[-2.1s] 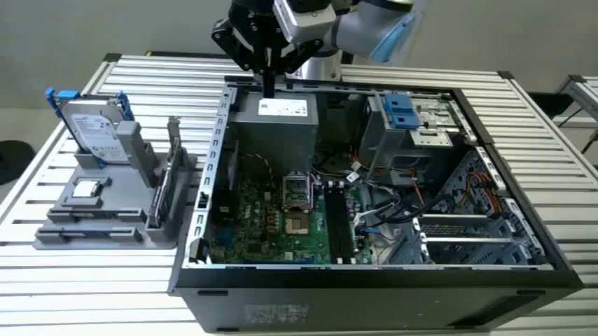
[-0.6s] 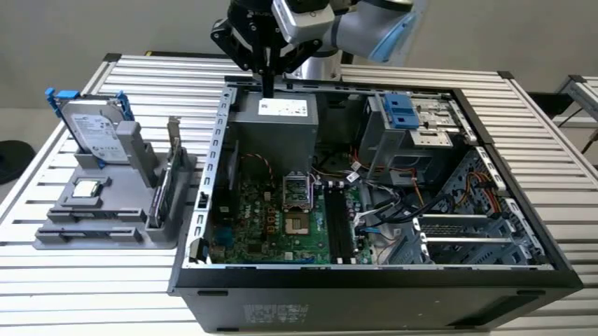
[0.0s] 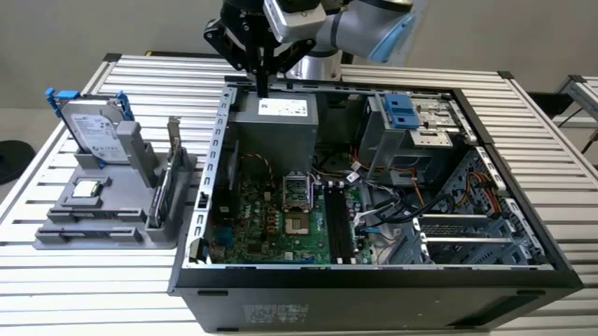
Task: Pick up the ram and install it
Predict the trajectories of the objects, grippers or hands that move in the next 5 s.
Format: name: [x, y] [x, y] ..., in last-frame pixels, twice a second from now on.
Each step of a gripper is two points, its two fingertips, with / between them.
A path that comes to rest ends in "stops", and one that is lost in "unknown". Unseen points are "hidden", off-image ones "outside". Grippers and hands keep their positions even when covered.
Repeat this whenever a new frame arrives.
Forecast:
gripper: [264, 93]/[264, 93] [259, 93]/[259, 93] [254, 93]/[254, 93] [249, 93]/[249, 93] [245, 93]/[245, 93] [241, 93]/[241, 93] [235, 92]/[235, 92] [230, 92]/[230, 92] [225, 92]/[225, 92] [220, 92]/[220, 92] [214, 92]/[214, 92]

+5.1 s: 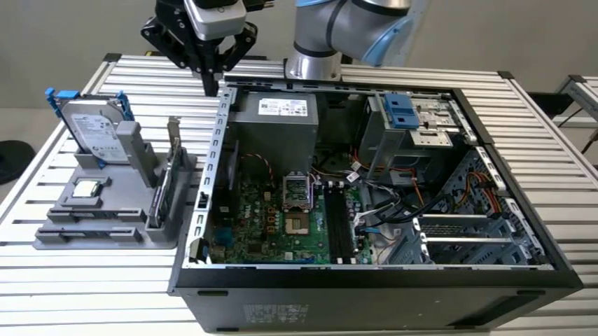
gripper: [213, 92]/[213, 92] [208, 92]/[208, 92] [203, 91]/[203, 91] [198, 91]/[198, 91] [193, 91]/[193, 91] [188, 91]/[188, 91] [183, 91]/[183, 91] [179, 91]/[179, 91] [175, 91]/[175, 91] [171, 90]/[171, 90] [168, 90]/[168, 90]

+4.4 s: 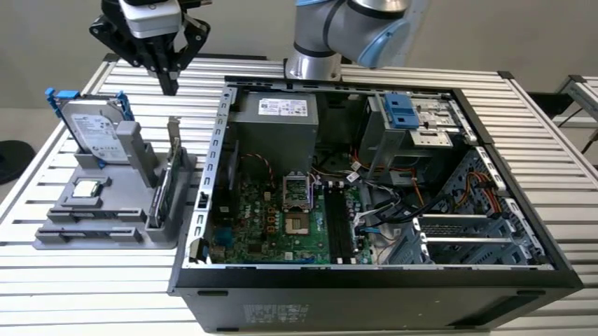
gripper: [172, 90]/[172, 90] [168, 90]/[168, 90] [166, 90]/[166, 90] [162, 90]/[162, 90] [157, 90]/[157, 90] [151, 90]/[151, 90] [145, 90]/[145, 90] [139, 89]/[139, 89] [132, 89]/[132, 89] [125, 89]/[125, 89] [118, 89]/[118, 89]

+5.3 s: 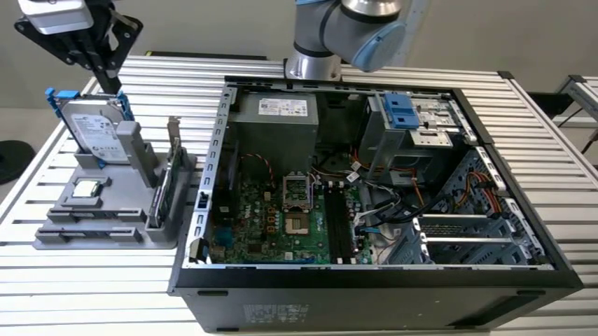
gripper: [113, 89]/[113, 89] [105, 88]/[105, 88] [97, 88]/[97, 88] [89, 88]/[89, 88] [81, 88]/[81, 88] [75, 88]/[75, 88] [69, 87]/[69, 87] [65, 87]/[65, 87] [63, 87]/[63, 87] [59, 87]/[59, 87] [55, 87]/[55, 87]

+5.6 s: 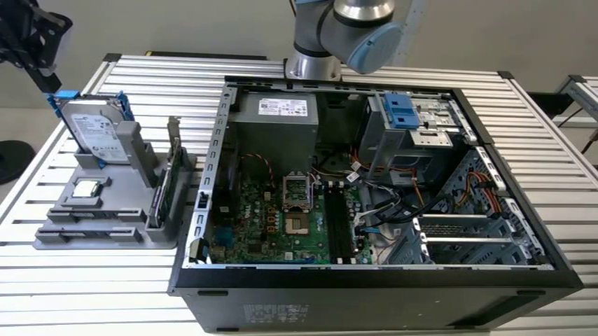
gripper: [51, 87]/[51, 87] [48, 88]/[48, 88] [45, 89]/[45, 89] [42, 90]/[42, 90] [40, 92]/[40, 92] [37, 94]/[37, 94] [35, 97]/[35, 97] [32, 100]/[32, 100] [28, 105]/[28, 105] [25, 109]/[25, 109] [21, 113]/[21, 113]

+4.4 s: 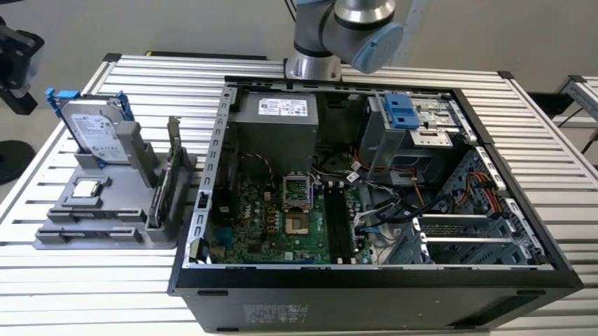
gripper: [26, 108]/[26, 108] [22, 112]/[22, 112] [19, 117]/[19, 117] [15, 121]/[15, 121] [11, 126]/[11, 126] [8, 130]/[8, 130] [5, 134]/[5, 134] stops

